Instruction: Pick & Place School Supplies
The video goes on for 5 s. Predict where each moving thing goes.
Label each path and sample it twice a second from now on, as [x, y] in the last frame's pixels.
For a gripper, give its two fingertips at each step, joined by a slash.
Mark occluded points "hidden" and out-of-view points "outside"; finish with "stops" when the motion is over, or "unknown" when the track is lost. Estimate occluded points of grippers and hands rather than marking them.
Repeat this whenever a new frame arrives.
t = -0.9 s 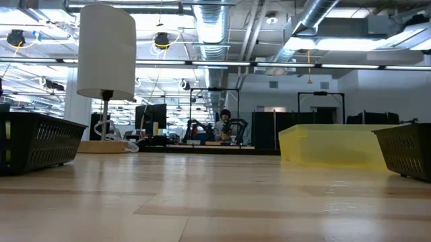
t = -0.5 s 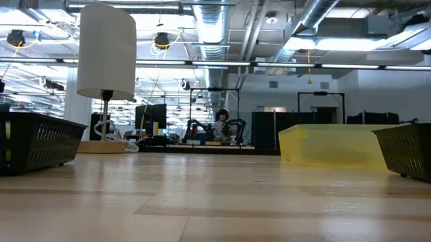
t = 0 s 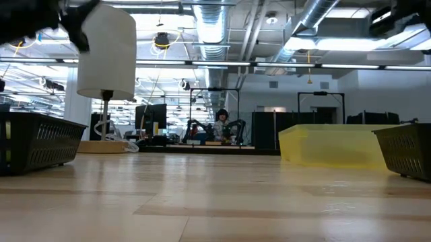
robot's left gripper: outside [113, 28]/[108, 19] [98, 56]/[90, 46] [90, 50]/[80, 39] [99, 55]/[90, 45] [98, 54]/[90, 45] [98, 53]/[90, 44] stops
robot's right gripper: outside [398, 1]/[374, 18] outside/[406, 31] [407, 56]/[380, 71] [335, 82]/[328, 88] [335, 79]/[328, 88] stops

